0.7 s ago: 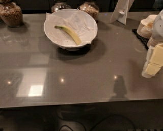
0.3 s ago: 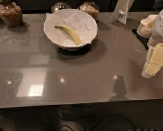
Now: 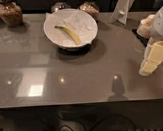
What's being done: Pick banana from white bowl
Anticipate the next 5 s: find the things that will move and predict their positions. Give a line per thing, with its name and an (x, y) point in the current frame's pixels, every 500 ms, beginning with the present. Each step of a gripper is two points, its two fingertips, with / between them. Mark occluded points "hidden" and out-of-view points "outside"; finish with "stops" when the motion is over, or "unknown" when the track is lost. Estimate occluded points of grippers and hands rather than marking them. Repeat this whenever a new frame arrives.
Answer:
robot gripper: (146, 72)/(142, 73) (122, 57)/(119, 58) (105, 48)/(103, 49) (92, 41)/(90, 41) (79, 35)/(78, 34) (69, 33)/(69, 31) (65, 34)/(68, 31) (64, 37)/(70, 32) (66, 39)/(73, 33) (70, 39)/(76, 35) (72, 39)/(77, 36)

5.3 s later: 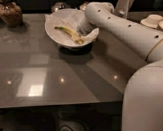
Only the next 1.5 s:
yellow banana: (71, 33) (70, 31) (70, 27) (72, 24)
robot gripper: (73, 39)/(77, 36) (73, 36)/(77, 33) (73, 31)/(76, 28) (75, 29)/(79, 25)

